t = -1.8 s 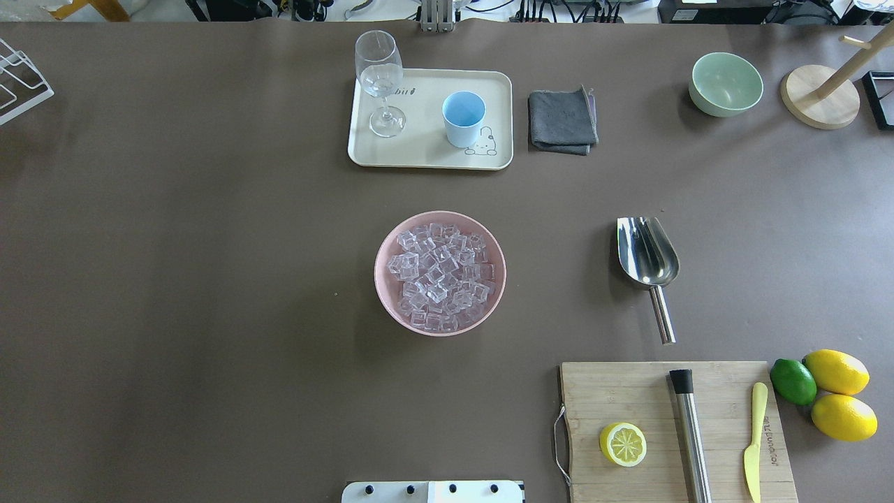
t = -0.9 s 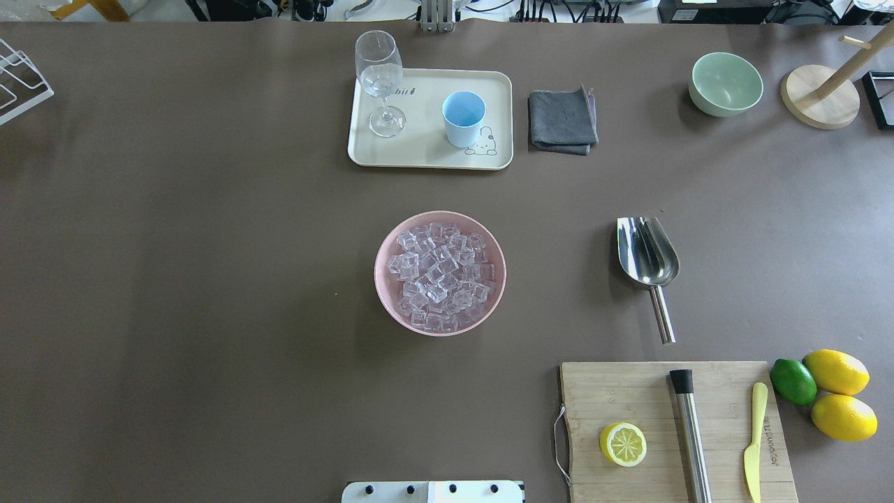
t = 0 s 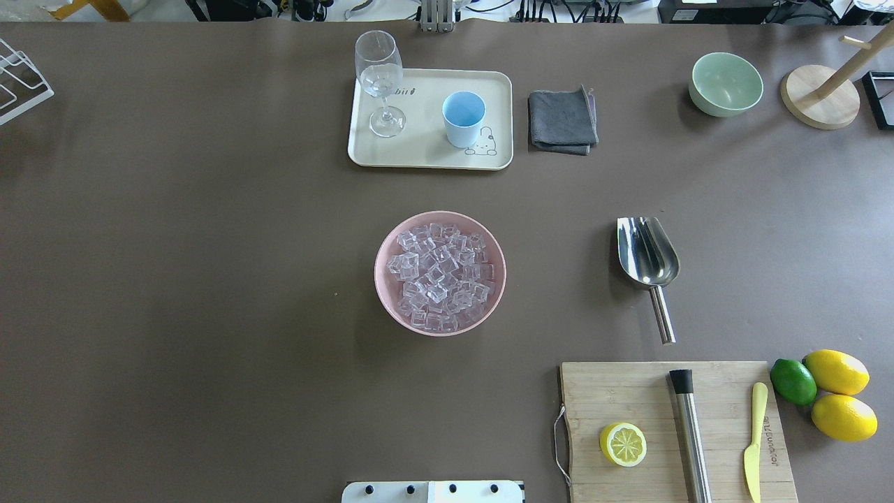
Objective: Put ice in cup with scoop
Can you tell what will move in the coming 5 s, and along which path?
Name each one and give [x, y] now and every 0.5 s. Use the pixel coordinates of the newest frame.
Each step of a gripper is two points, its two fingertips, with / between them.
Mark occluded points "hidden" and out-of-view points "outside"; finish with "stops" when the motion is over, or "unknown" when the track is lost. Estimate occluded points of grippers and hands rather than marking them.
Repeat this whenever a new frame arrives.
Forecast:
metal ice scoop: [650, 267] [650, 267] [650, 267] [650, 267] [650, 267] [650, 267] [650, 267] [652, 267] [653, 267] [668, 232] [684, 192]
robot's left gripper: outside [48, 179]/[68, 211] [91, 197]/[107, 234] [163, 208]/[176, 250] [215, 225]/[226, 271] [266, 254]/[276, 305] [302, 278]/[310, 329] [310, 264]/[322, 314] [323, 268]/[337, 320] [334, 285]/[346, 337] [357, 279]/[368, 330]
robot's right gripper: outside [873, 205]/outside [725, 250]/[782, 253] [656, 308]/[711, 310] [639, 324]/[686, 324] [642, 329]/[684, 329] [643, 331]/[684, 330] [644, 331]/[682, 331] [655, 332]/[668, 332] [657, 323]/[669, 321] [698, 274]/[712, 270]

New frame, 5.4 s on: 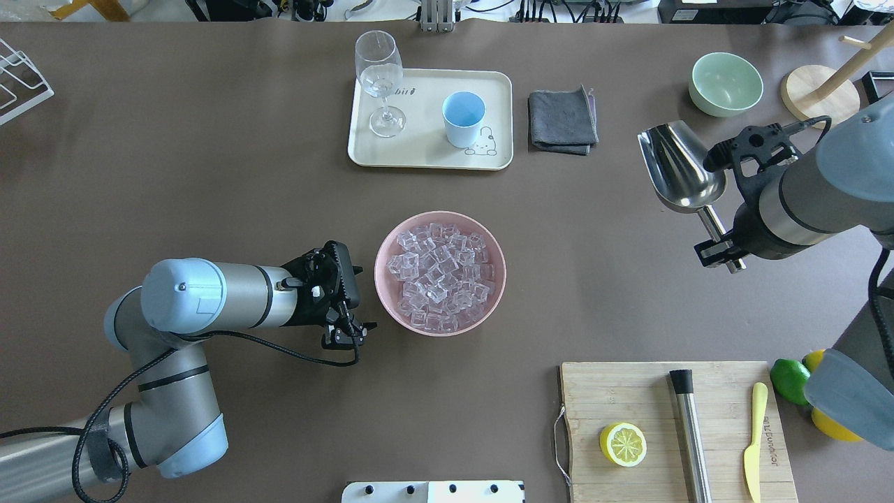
metal ice scoop: [684, 182] [666, 206] [655, 221] [601, 247] hidden [542, 282] [527, 281] [515, 282] [508, 284] [500, 283] [490, 282]
robot's right gripper: [712, 260]/[726, 255] [708, 287]/[720, 279] [720, 281]/[731, 270] [678, 292]/[686, 279] [649, 306]/[656, 291] [621, 289]/[628, 273] [604, 281]/[610, 265] [583, 283]/[588, 268] [577, 290]/[582, 275] [568, 287]/[572, 273] [557, 285]/[561, 271]

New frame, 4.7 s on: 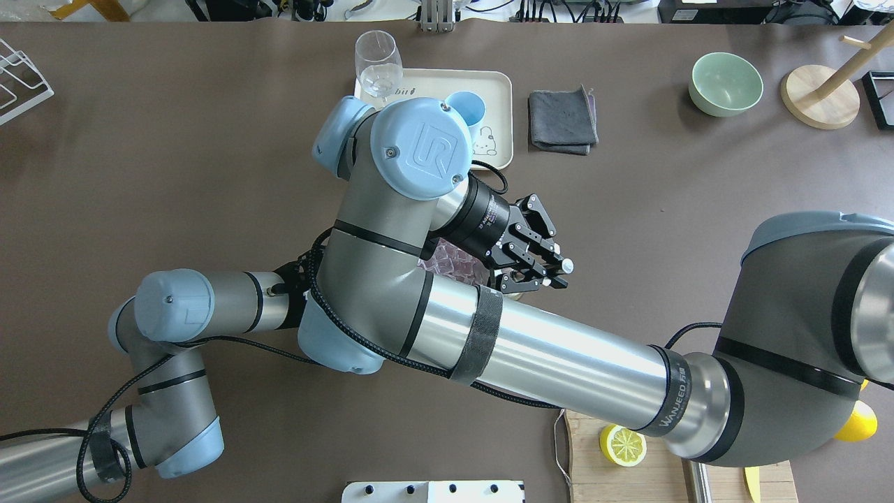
metal ice scoop: [496, 282] [487, 282] [483, 282] [480, 283] [477, 284] [475, 286] [474, 287] [468, 300] [461, 310] [458, 304] [463, 279]
pink bowl of ice: [440, 274] [440, 274] [441, 275] [441, 276] [441, 277] [440, 277] [439, 278] [436, 288] [434, 296] stops
cluster of clear ice cubes: [450, 281] [443, 281] [436, 282] [432, 283] [431, 285] [431, 287] [430, 290] [428, 305] [423, 317] [419, 310] [428, 283]
clear ice cube: hidden hidden hidden hidden [417, 302] [417, 305] [416, 308] [419, 345] [420, 373] stops
clear ice cube: hidden hidden [380, 267] [381, 271] [381, 277] [381, 281] [381, 285] [377, 304] [370, 317] [363, 317] [362, 313]
robot's left gripper: [359, 271]/[371, 321] [359, 271]/[371, 321] [358, 271]/[370, 321] [361, 270]/[374, 319] [364, 267]/[377, 318] [364, 266]/[377, 316] [360, 261]/[373, 311] [357, 258]/[371, 309] [357, 258]/[370, 308] [352, 256]/[366, 307] [350, 252]/[364, 302]
robot's right gripper: [563, 286]/[567, 272] [553, 284]/[556, 271] [556, 286]/[559, 273] [560, 288]/[562, 275] [555, 287]/[556, 274] [552, 288]/[552, 275] [551, 291]/[550, 278] [545, 304]/[543, 291] [538, 315]/[536, 303] [535, 313]/[533, 300] [541, 298]/[539, 286]

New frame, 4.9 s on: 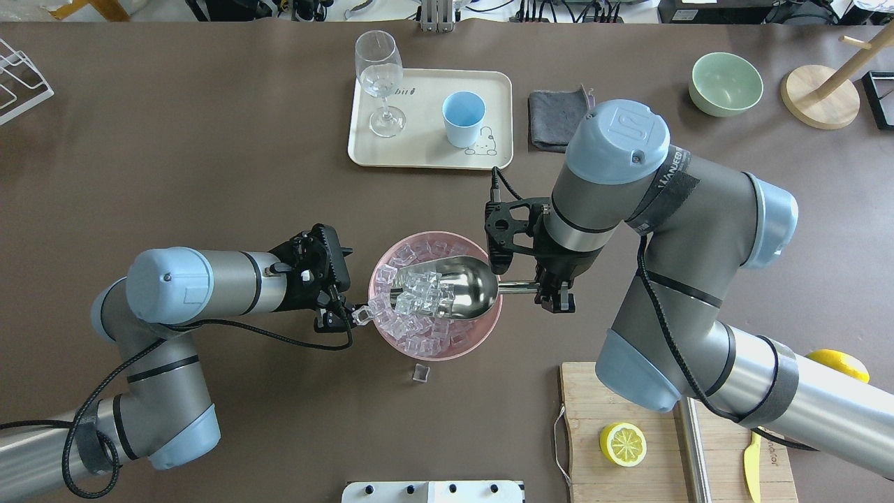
metal ice scoop: [461, 286] [467, 259] [481, 218] [499, 171] [517, 124] [496, 110] [476, 109] [468, 118] [464, 128] stops
cluster of clear ice cubes: [423, 292] [443, 259] [464, 214] [485, 161] [507, 109] [489, 92] [473, 90] [464, 96] [460, 103] hidden hidden
clear ice cube: [362, 314] [363, 309] [364, 316] [367, 329] [369, 343] stops
robot's left gripper: [350, 254]/[364, 304] [348, 244]/[363, 294] [348, 238]/[364, 288] [349, 233]/[365, 283] [352, 232]/[368, 283] [333, 228]/[350, 280] [280, 224]/[297, 275] [191, 203]/[214, 249] [59, 180]/[95, 217] outside outside
robot's right gripper: [540, 301]/[538, 288] [545, 289]/[544, 277] [551, 268]/[555, 257] [559, 233]/[568, 226] [533, 194]/[545, 191] [498, 170]/[511, 170] [468, 174]/[482, 175] [453, 180]/[467, 183] [446, 187]/[460, 190] stops

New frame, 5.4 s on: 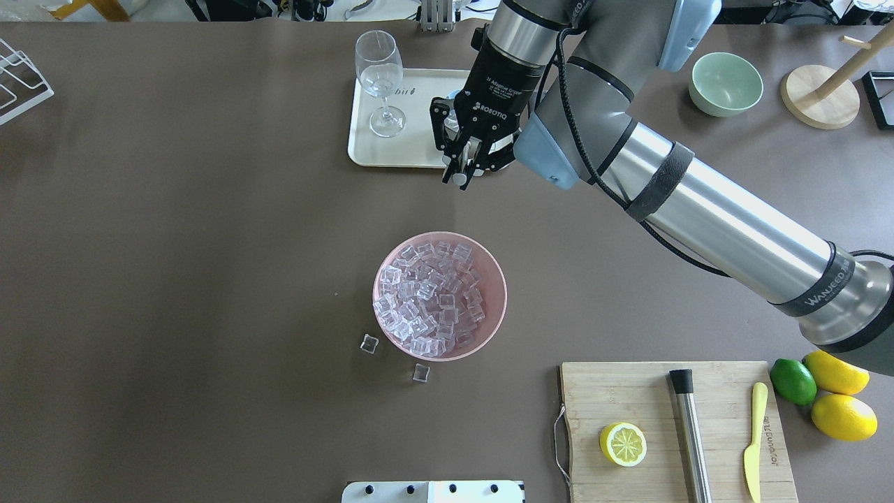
metal ice scoop: [468, 130] [468, 130] [476, 122] [486, 113] [534, 115] [578, 138] [618, 201] [649, 251] [651, 258] stops
robot's right gripper: [445, 182]/[459, 187] [445, 180]/[459, 186] [447, 181]/[461, 186] [469, 168]/[482, 172] [532, 173]/[545, 174] [580, 211]/[593, 210] [631, 283]/[645, 282] [652, 321]/[665, 321] [651, 328]/[664, 328] [649, 329]/[662, 329] [639, 333]/[667, 332]

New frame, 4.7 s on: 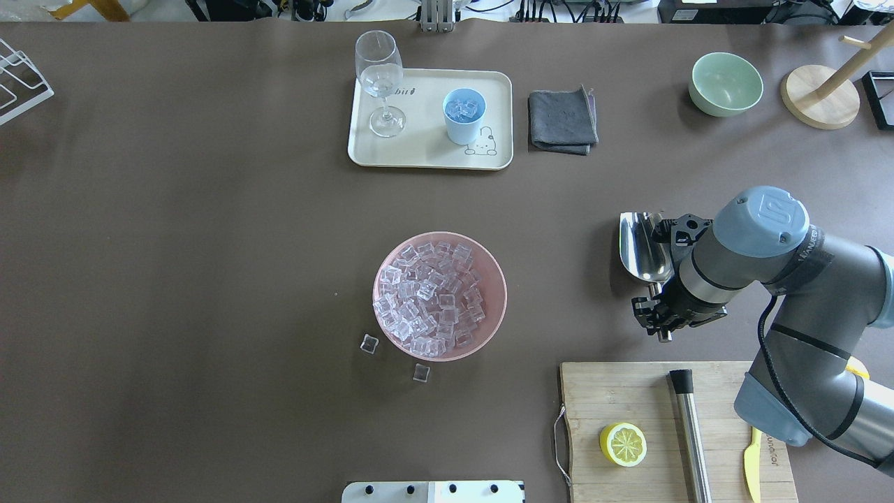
robot's right gripper: [648, 331]/[660, 330] [633, 332]/[672, 332] [634, 320]/[687, 321] [649, 280]/[703, 283] [708, 258]/[763, 253] [828, 238]/[883, 227] outside outside outside outside outside

